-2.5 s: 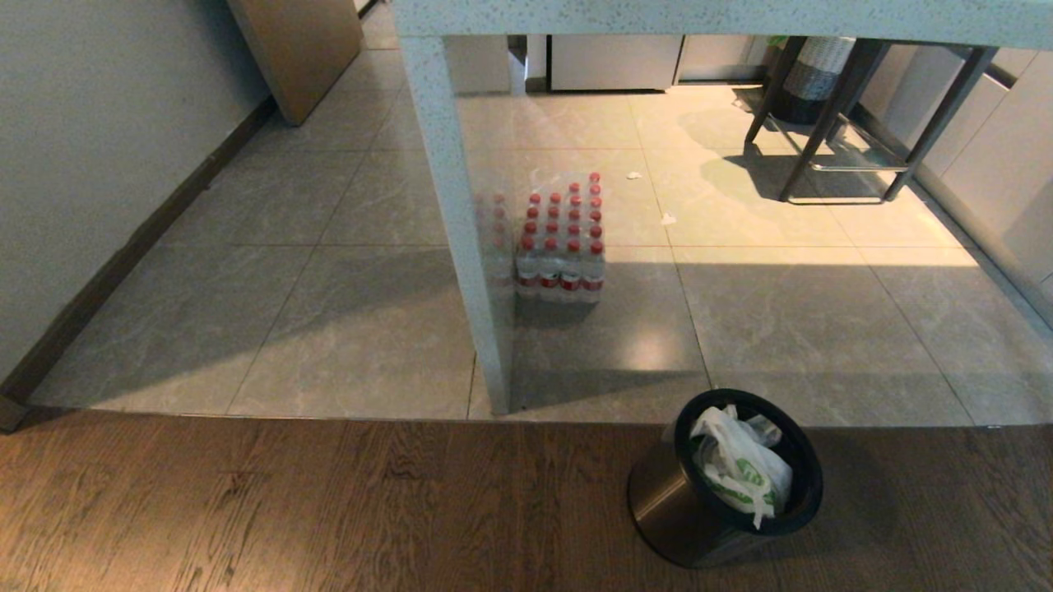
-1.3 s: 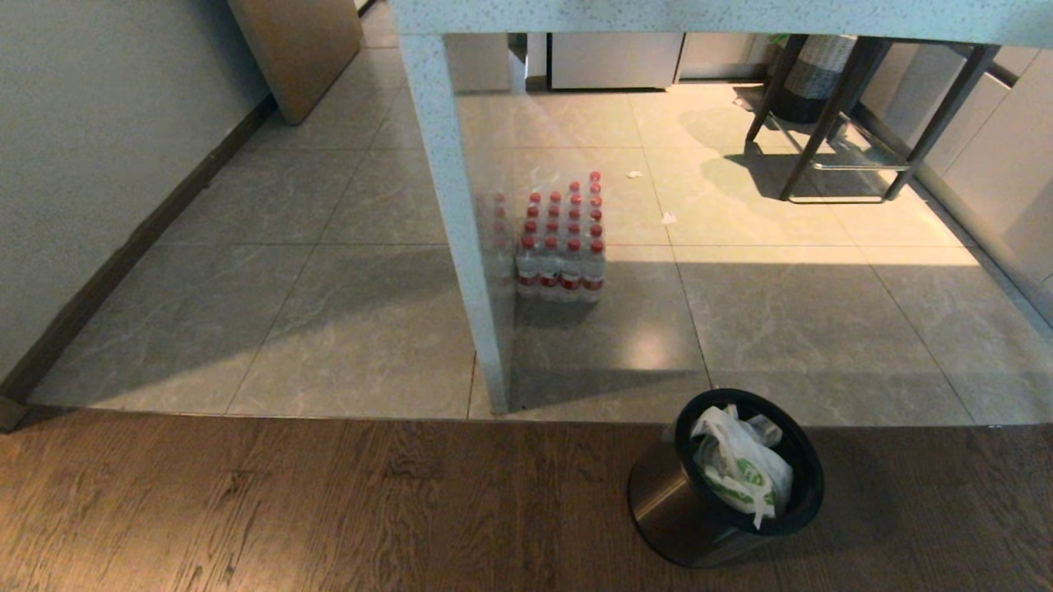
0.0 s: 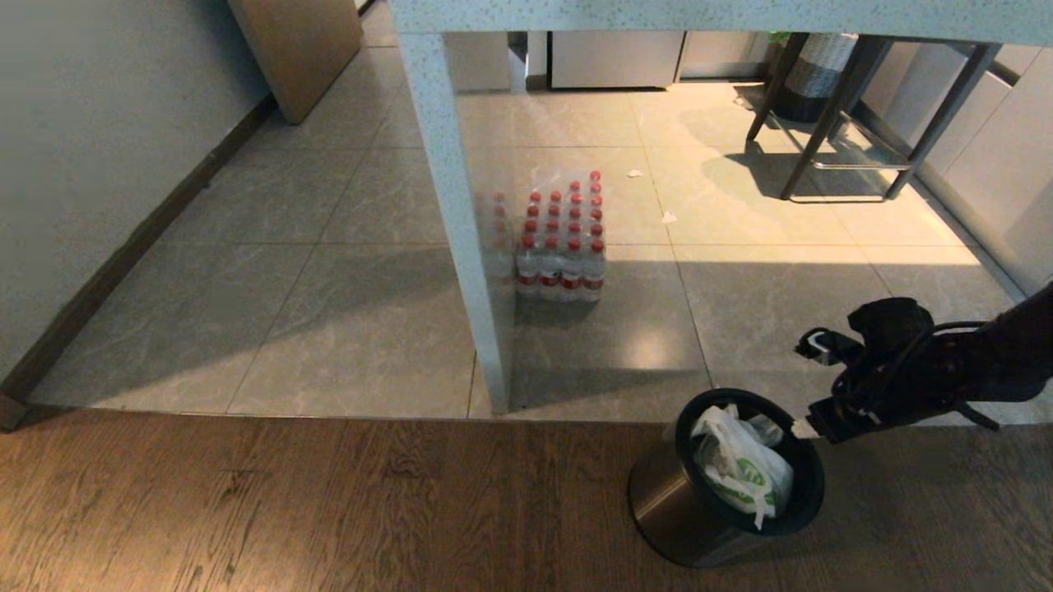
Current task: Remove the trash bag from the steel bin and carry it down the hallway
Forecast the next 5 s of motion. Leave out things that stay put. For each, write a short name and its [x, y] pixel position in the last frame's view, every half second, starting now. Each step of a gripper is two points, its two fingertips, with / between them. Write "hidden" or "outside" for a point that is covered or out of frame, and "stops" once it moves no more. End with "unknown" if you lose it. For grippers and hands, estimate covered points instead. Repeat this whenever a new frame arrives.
steel bin outer sleeve with black rim: [724, 479] [724, 479] [725, 477] [730, 468] [747, 454] [805, 425] [941, 389] [1028, 374] [1021, 385] [1031, 402] [1019, 432]
robot's right gripper: [797, 428]/[850, 406] [774, 431]/[828, 408] [770, 428]/[821, 405] [789, 423]/[801, 417] [800, 408]/[813, 402] [869, 360]/[886, 352] outside outside outside outside outside

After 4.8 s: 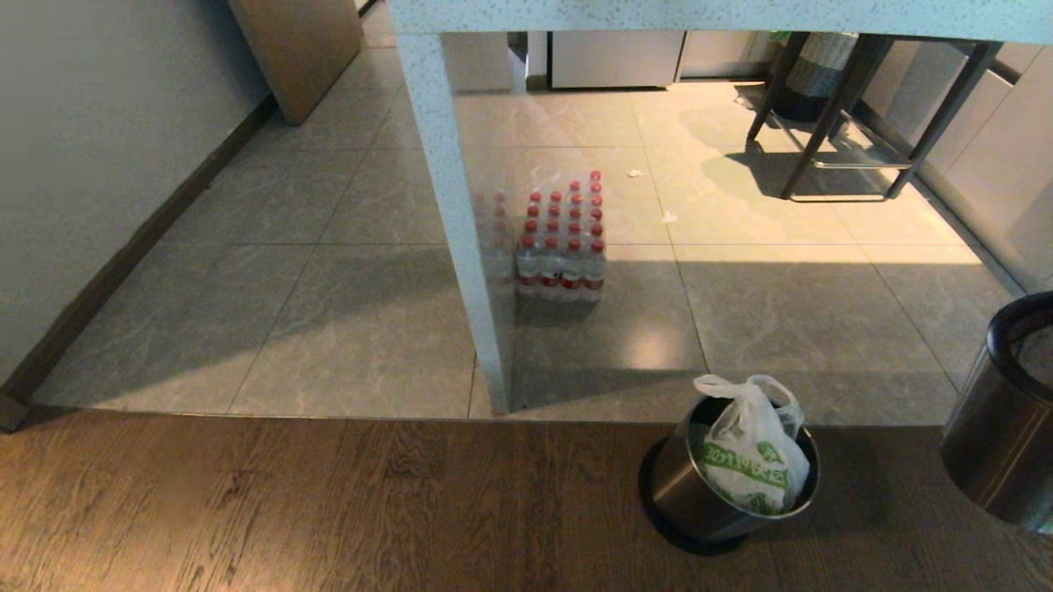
steel bin outer sleeve with black rim: [1037, 413] [973, 441] [922, 445] [918, 455] stops
robot's right gripper: outside [1046, 405]/outside [995, 416]/[1016, 424] [990, 402]/[1049, 424] [997, 373]/[1036, 384] [929, 411]/[931, 410] [838, 405]/[852, 399] [796, 452]/[835, 430] [757, 439]/[800, 409] [741, 422]/[786, 395] [746, 411]/[795, 385]

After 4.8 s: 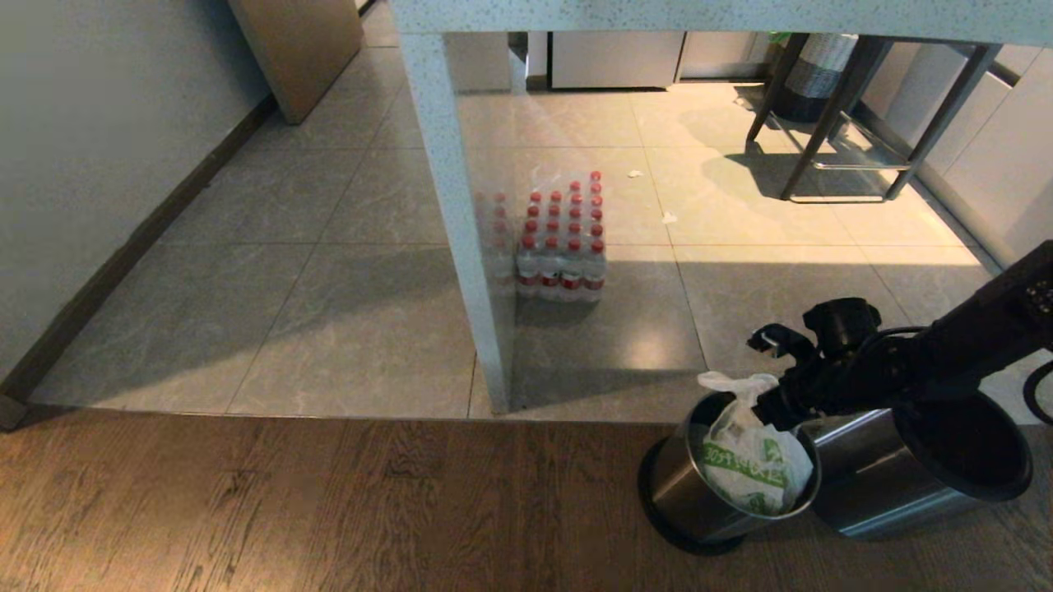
robot's right gripper: [738, 415]/[784, 388] [753, 414]/[802, 389] [758, 409]/[813, 394] [750, 393]/[805, 386] [740, 397]/[796, 397] [728, 384]/[783, 391] [724, 368]/[780, 375] [714, 384]/[772, 389] [747, 391]/[809, 392] [749, 388]/[809, 395] [740, 383]/[796, 396]

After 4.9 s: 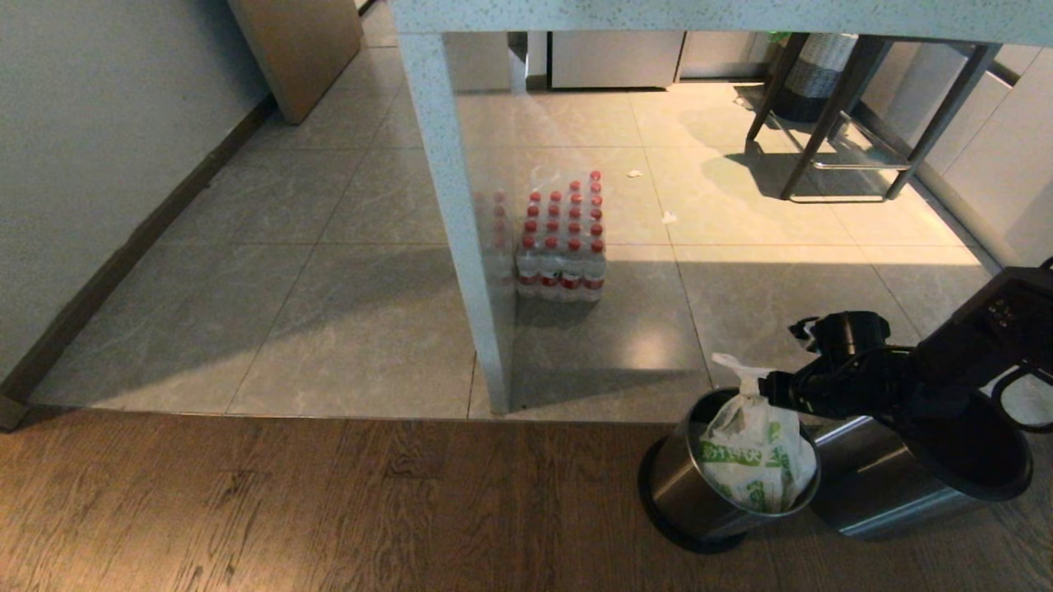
white plastic trash bag with green print: [757, 444] [754, 444] [752, 443] [752, 442] [750, 445] [752, 448] [759, 448] [771, 450] [782, 461] [798, 445] [839, 428]
robot's right gripper: [744, 387]/[801, 397] [730, 377]/[782, 394] [725, 374]/[777, 391] [717, 374]/[770, 389] [726, 384]/[758, 390] [747, 390]/[749, 390] [765, 389]/[766, 389] [801, 410]/[803, 410] [827, 452]/[829, 452] [840, 404]/[842, 403] [936, 386]/[938, 386]

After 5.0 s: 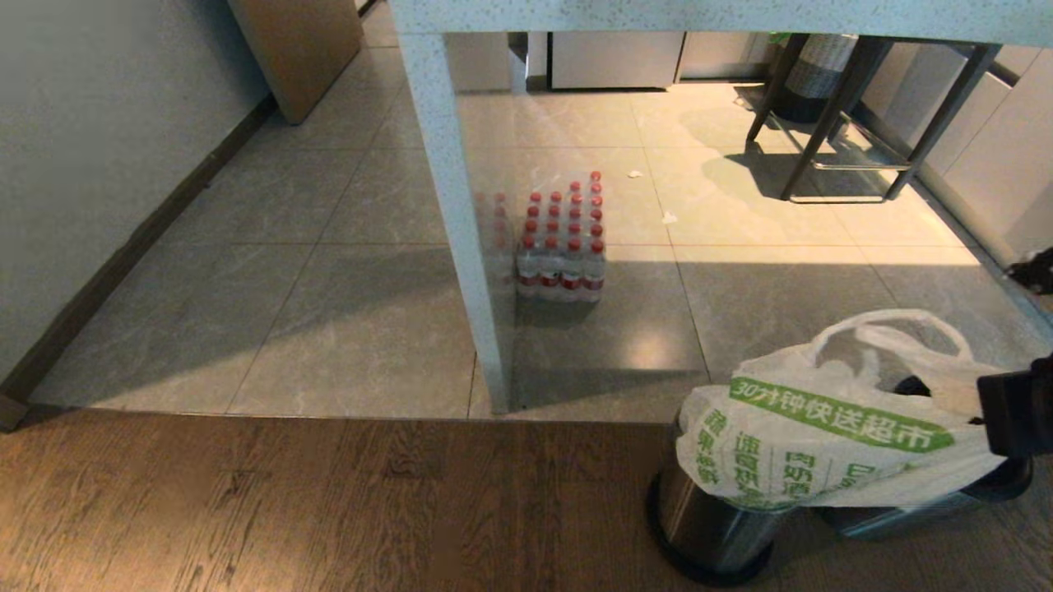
white plastic trash bag with green print: [839, 428] [893, 452] [889, 380] [834, 330] [816, 417] [809, 440] [803, 435] [796, 428] [790, 413] stops
steel inner bin with black base: [730, 490] [790, 540] [778, 502] [722, 433] [717, 438] stops
robot's right gripper: [936, 386]/[938, 386] [1043, 362]/[1046, 361] [1008, 278]/[1011, 278] [924, 289]/[927, 288] [885, 403]/[888, 403] [869, 431]/[871, 431] [836, 402]/[873, 393] [836, 386]/[905, 373] [804, 350]/[881, 351] [768, 327]/[839, 334] [761, 336]/[806, 341]

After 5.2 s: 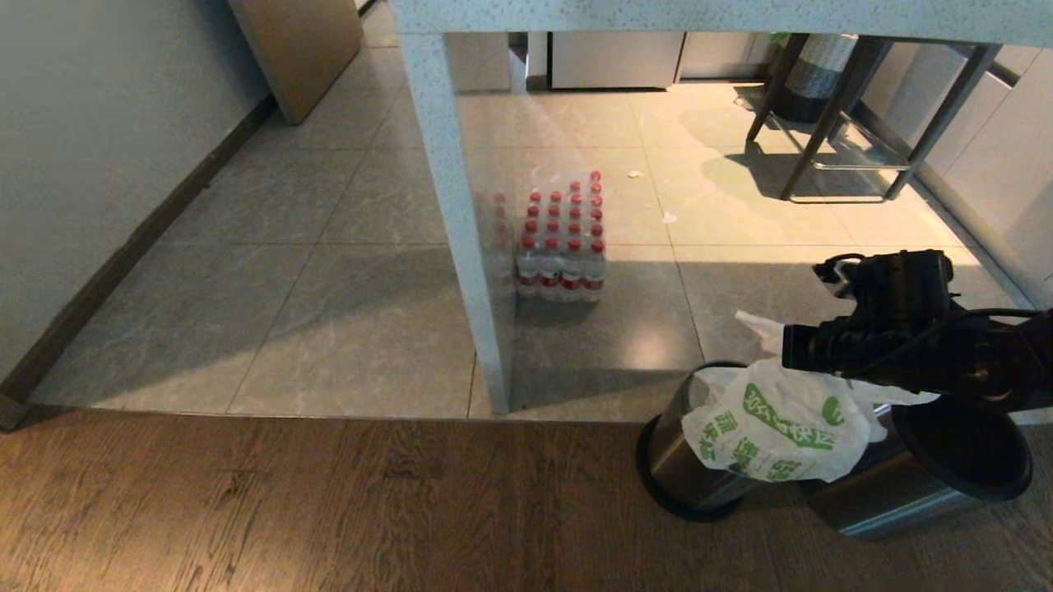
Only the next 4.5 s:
white plastic trash bag with green print: [788, 413] [785, 407] [842, 384] [902, 371] [938, 510] hidden hidden [860, 584] [857, 589] [853, 589]
steel bin outer sleeve with black rim: [918, 455] [918, 455] [918, 455] [918, 455] [918, 455] [918, 455] [918, 455] [918, 455] [915, 460] [904, 475]
steel inner bin with black base: [719, 442] [719, 442] [725, 447] [730, 452] [730, 452] [730, 452] [730, 452] [730, 452] [729, 456] [724, 471]
robot's right gripper: [767, 340]/[798, 342] [792, 327]/[794, 327] [869, 257]/[872, 257] [1015, 184]/[1017, 184] outside outside outside stops

